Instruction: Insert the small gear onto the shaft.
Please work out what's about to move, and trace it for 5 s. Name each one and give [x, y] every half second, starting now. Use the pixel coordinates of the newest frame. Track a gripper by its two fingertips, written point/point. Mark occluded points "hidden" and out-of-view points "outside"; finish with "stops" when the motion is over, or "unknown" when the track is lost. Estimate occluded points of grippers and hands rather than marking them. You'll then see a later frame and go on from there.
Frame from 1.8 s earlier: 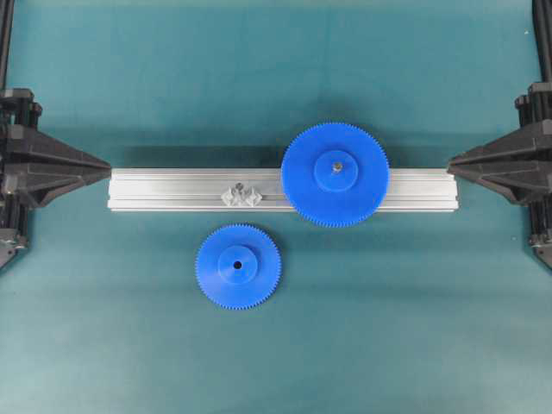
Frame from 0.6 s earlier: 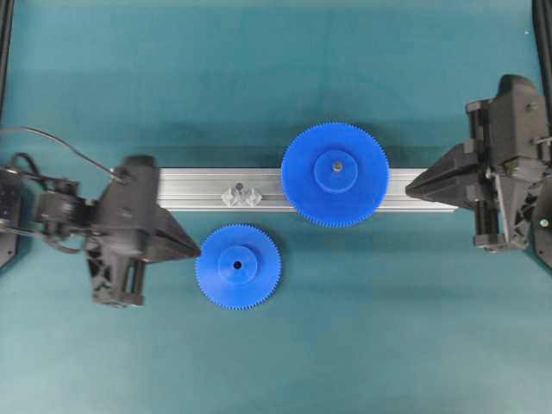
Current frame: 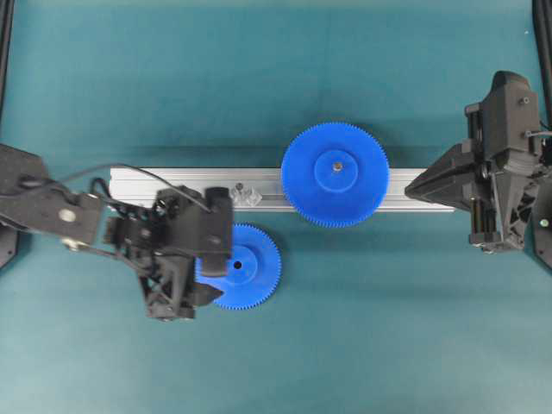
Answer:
small blue gear: [238, 267] [238, 267] [238, 267] [238, 267] [238, 267] [238, 267] [238, 267] [238, 267] [232, 265] [229, 250] [231, 221]
robot's left gripper: [230, 243]/[226, 300] [245, 250]/[244, 305] [247, 234]/[249, 288] [243, 241]/[243, 295] [244, 243]/[245, 296] [244, 243]/[245, 296] [245, 244]/[248, 297] [236, 250]/[238, 293] [238, 247]/[239, 290] [245, 236]/[241, 283] [241, 188]/[237, 237]

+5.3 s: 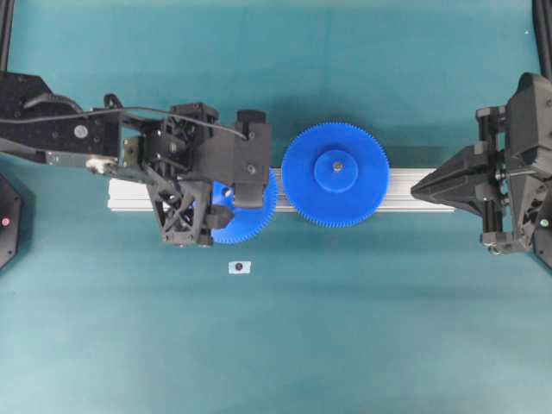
small blue gear: [231, 198] [235, 185] [240, 181] [246, 183] [249, 185] [246, 186] [244, 187] [241, 188] [241, 191] stops
robot's left gripper: [241, 171]/[237, 221] [246, 164]/[241, 210] [251, 159]/[247, 206] [255, 163]/[252, 208] [237, 160]/[233, 206] [240, 159]/[236, 204] [244, 158]/[240, 204] [246, 156]/[241, 205] [249, 152]/[244, 205] [243, 143]/[239, 198] [215, 138]/[216, 195]
robot's right gripper: [416, 196]/[415, 189] [416, 196]/[416, 188] [417, 196]/[416, 188] [416, 196]/[416, 188] [419, 196]/[419, 188] [419, 196]/[419, 188] [419, 196]/[419, 188] [419, 195]/[419, 188] [419, 195]/[419, 188] [421, 196]/[421, 189] [440, 193]/[439, 186]

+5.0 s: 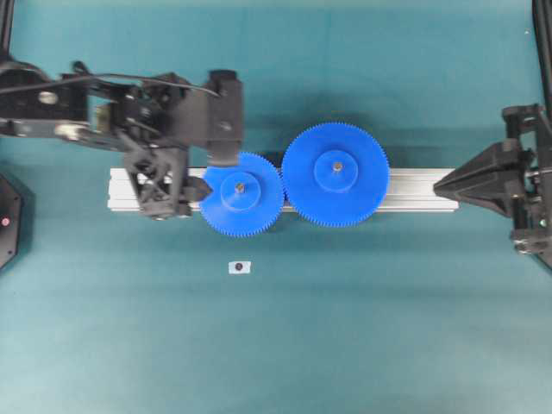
robot's left gripper: [213, 138]/[214, 195] [190, 152]/[189, 213] [139, 156]/[137, 217] [129, 162]/[124, 223] [122, 162]/[117, 223] stops
robot's right gripper: [441, 193]/[440, 186] [456, 194]/[455, 186] [471, 194]/[470, 187] stops

